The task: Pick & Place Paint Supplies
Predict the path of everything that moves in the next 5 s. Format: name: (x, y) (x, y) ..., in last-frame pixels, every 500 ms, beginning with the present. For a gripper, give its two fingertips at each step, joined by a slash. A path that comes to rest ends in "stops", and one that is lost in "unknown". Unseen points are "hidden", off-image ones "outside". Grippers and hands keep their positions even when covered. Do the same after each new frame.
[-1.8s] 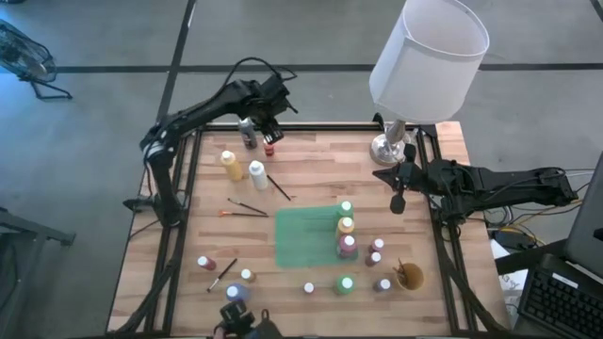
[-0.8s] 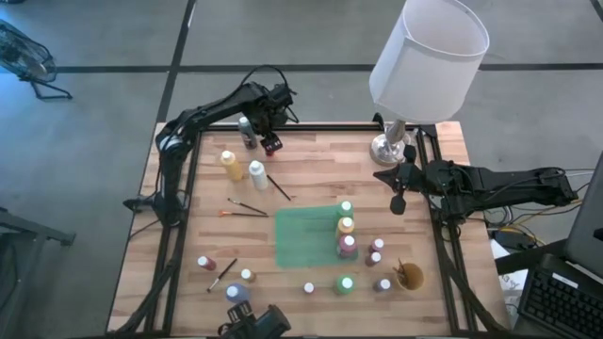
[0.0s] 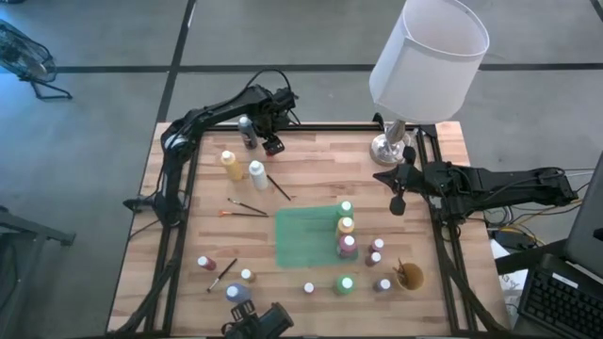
small red paint bottle: (269, 148) (269, 148) hidden hidden hidden hidden (301, 169) (313, 195) (319, 215) (322, 218) (326, 218)
robot's left gripper: (263, 135)/(269, 146) (263, 138)/(269, 148) (264, 137)/(269, 147) (265, 139)/(268, 145) (265, 138)/(268, 144) (280, 143)/(282, 149) (298, 160)/(298, 167) (309, 185)/(307, 193) (317, 210)/(316, 218) stops

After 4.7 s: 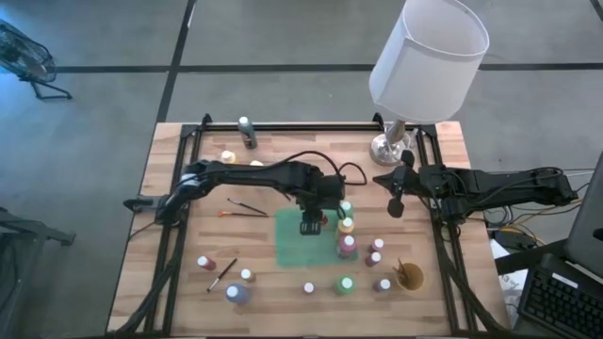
robot's left gripper: (317, 208)/(317, 216) (323, 207)/(322, 215) (325, 206)/(324, 214) (325, 207)/(325, 214) (326, 205)/(326, 216) (329, 202)/(328, 215) (315, 199)/(313, 212) (310, 193)/(308, 206) (304, 188)/(301, 202) (295, 178)/(294, 193) (291, 176)/(292, 190)
robot's right gripper: (372, 179)/(372, 179) (372, 180)/(372, 179) (372, 181)/(372, 180) (372, 181)/(372, 180) (372, 181)/(372, 180) (372, 181)/(372, 181) (372, 181)/(372, 181) (372, 189)/(372, 188) (375, 205)/(376, 200) (377, 224)/(384, 218) (376, 236)/(387, 231)

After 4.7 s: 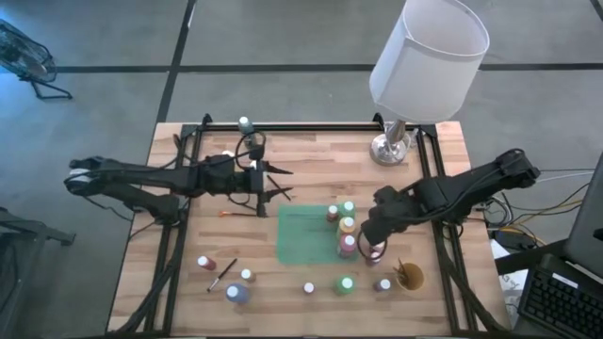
small dark purple paint bottle: (376, 247) hidden hidden hidden hidden hidden hidden (364, 202) (333, 202) hidden hidden
robot's left gripper: (292, 173)/(293, 187) (291, 176)/(291, 190) (290, 178)/(290, 192) (290, 178)/(290, 192) (290, 178)/(290, 192) (290, 178)/(290, 192) (290, 178)/(290, 192) (291, 177)/(291, 191) (289, 179)/(289, 192) (281, 180)/(281, 193) (279, 179)/(279, 192)
robot's right gripper: (377, 231)/(387, 226) (375, 240)/(386, 235) (375, 242)/(385, 237) (371, 245)/(381, 240) (373, 247)/(382, 242) (374, 246)/(381, 243) (378, 232)/(384, 228) (370, 210)/(376, 205) (338, 202)/(342, 195) (328, 220)/(329, 212) (329, 226)/(330, 219)

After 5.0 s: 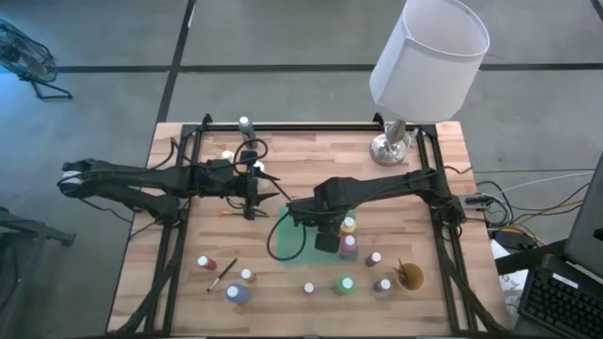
robot's right gripper: (329, 226)/(330, 219) (326, 229)/(327, 222) (331, 228)/(332, 221) (330, 230)/(331, 218) (332, 224)/(335, 213) (333, 254)/(336, 243) (355, 274)/(362, 261) (377, 260)/(384, 251) (374, 259)/(382, 248) stops

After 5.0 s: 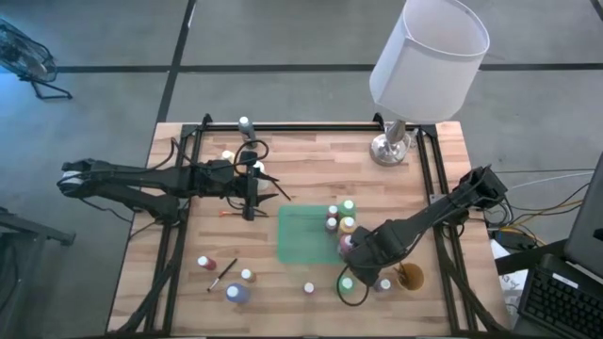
robot's right gripper: (372, 261)/(378, 252) (372, 261)/(377, 255) (371, 264)/(378, 253) (372, 263)/(377, 254) (370, 263)/(378, 251) (373, 264)/(380, 253) (372, 264)/(378, 253) (374, 261)/(379, 253) (375, 260)/(379, 254) (383, 246)/(387, 240) (360, 221)/(363, 213)

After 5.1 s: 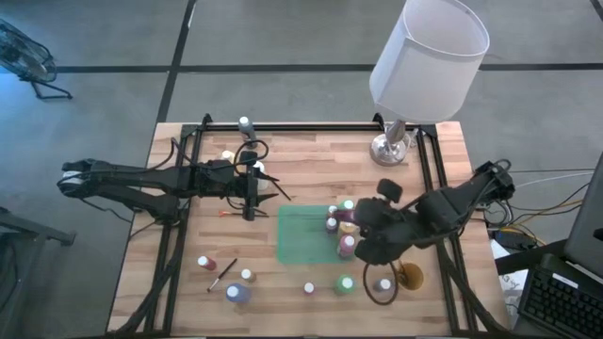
small magenta paint bottle: (345, 216) (324, 224) hidden hidden hidden hidden hidden hidden hidden (333, 239) (333, 239)
robot's right gripper: (354, 220)/(357, 212) (333, 226)/(335, 218) (326, 235)/(327, 227) (330, 239)/(331, 232) (334, 238)/(335, 231) (334, 238)/(336, 232) (334, 241)/(336, 228) (329, 241)/(331, 231) (328, 265)/(329, 256) (363, 296)/(365, 284) (379, 297)/(381, 285)

